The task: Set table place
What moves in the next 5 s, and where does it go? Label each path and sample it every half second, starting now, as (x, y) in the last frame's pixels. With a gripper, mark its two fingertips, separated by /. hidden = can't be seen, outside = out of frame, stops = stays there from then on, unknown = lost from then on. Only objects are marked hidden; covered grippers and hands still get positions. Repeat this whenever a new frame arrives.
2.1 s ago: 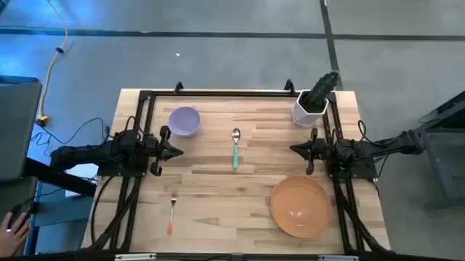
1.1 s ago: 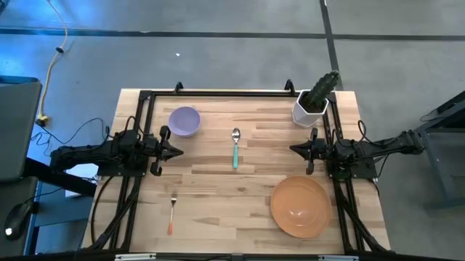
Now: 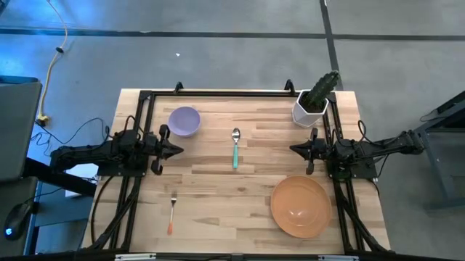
robot's left gripper: (184, 151)/(184, 151) (184, 145)/(184, 145) stops
robot's right gripper: (289, 147)/(289, 147) (290, 145)/(290, 145) (298, 132)/(298, 132) (288, 129)/(288, 129) (288, 141)/(288, 141) (270, 149)/(270, 149) (243, 157)/(243, 157) (227, 166)/(227, 166) (227, 155)/(227, 155) (238, 142)/(238, 142) (255, 158)/(255, 158)

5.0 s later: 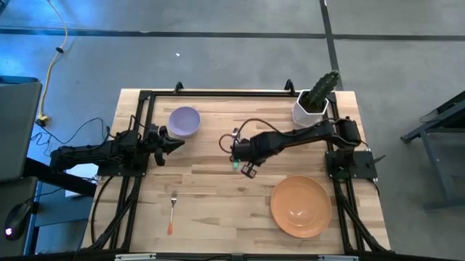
orange plate: (301, 207) (301, 207) (301, 207) (301, 207) (301, 207) (301, 207) (302, 207) (273, 200) (257, 190) (249, 196) (240, 202)
robot's right gripper: (255, 158)/(255, 158) (279, 148)/(279, 148) (298, 171)/(299, 171) (305, 174)/(306, 169) (303, 179)/(305, 174) (302, 177)/(304, 172) (298, 180)/(300, 175) (282, 175)/(282, 175) (272, 167)/(272, 167) (259, 171)/(259, 171) (249, 178)/(249, 178)

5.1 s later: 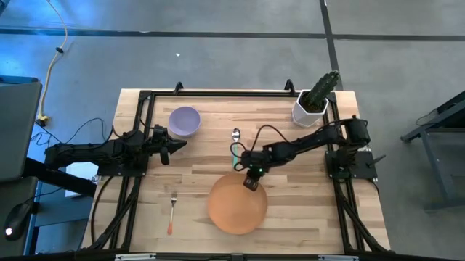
purple bowl: (185, 122) (185, 122) (185, 122) (185, 122) (185, 122) (185, 122) (184, 121) (185, 123) (202, 147) (224, 176) (227, 184)
robot's left gripper: (187, 143)/(187, 143) (187, 144)/(187, 144) (182, 140)/(182, 140) (183, 137)/(183, 137) (192, 133)/(194, 141) (188, 128)/(194, 135) (188, 131)/(193, 138) (191, 135)/(191, 136) (212, 162)/(212, 162) (226, 197)/(226, 197) (227, 211)/(227, 211)
robot's right gripper: (247, 177)/(247, 177) (247, 172)/(247, 172) (241, 171)/(242, 169) (241, 165)/(242, 162) (250, 151)/(251, 148) (266, 133)/(267, 130) (266, 133)/(267, 129) (266, 133)/(267, 129) (267, 125)/(268, 122) (269, 124)/(271, 120) (274, 120)/(276, 117)

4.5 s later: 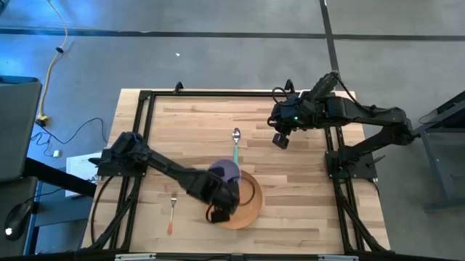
purple bowl: (224, 176) (227, 184) (230, 190) stops
robot's left gripper: (226, 197)/(226, 197) (227, 211)/(227, 211) (227, 210)/(227, 210) (222, 209)/(222, 209) (226, 208)/(225, 214) (214, 174)/(216, 185) (175, 155)/(180, 164) (156, 150)/(161, 159) (156, 144)/(159, 153) stops
robot's right gripper: (269, 124)/(271, 120) (274, 120)/(276, 117) (274, 120)/(276, 117) (274, 120)/(276, 116) (274, 121)/(275, 117) (268, 126)/(271, 123) (248, 138)/(250, 136) (231, 143)/(234, 142) (233, 149)/(236, 148) (235, 148)/(238, 147) (230, 143)/(233, 141)

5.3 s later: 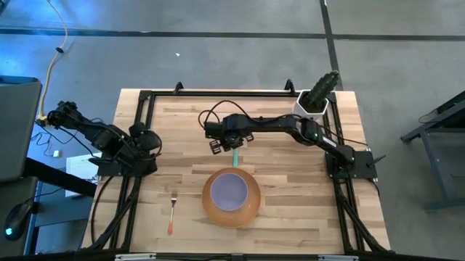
spoon with teal handle: (235, 148) (235, 148) (235, 148) (234, 147) (235, 145) (246, 156) (249, 177) (246, 183) (243, 188) stops
robot's right gripper: (229, 147)/(232, 146) (232, 149)/(237, 147) (231, 151)/(239, 148) (232, 152)/(237, 151) (232, 149)/(233, 149) (244, 149)/(244, 149) (251, 190)/(252, 190) (250, 197)/(251, 196) (245, 192)/(246, 191) stops

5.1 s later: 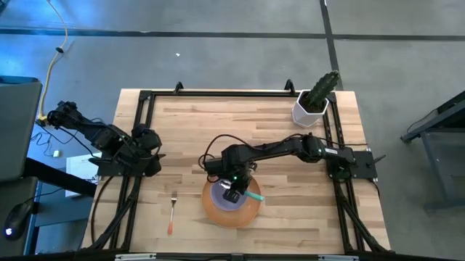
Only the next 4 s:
robot's left gripper: (162, 145)/(165, 155) (162, 145)/(165, 155) (162, 146)/(165, 155) (162, 146)/(165, 155) (162, 146)/(165, 155) (162, 146)/(165, 155) (162, 146)/(165, 155) (175, 154)/(176, 159) (201, 184)/(201, 184)
robot's right gripper: (244, 193)/(244, 193) (243, 194)/(244, 192) (241, 195)/(242, 193) (241, 194)/(242, 191) (244, 197)/(245, 194) (244, 198)/(245, 194) (241, 197)/(243, 193) (244, 180)/(244, 178) (246, 158)/(246, 158)

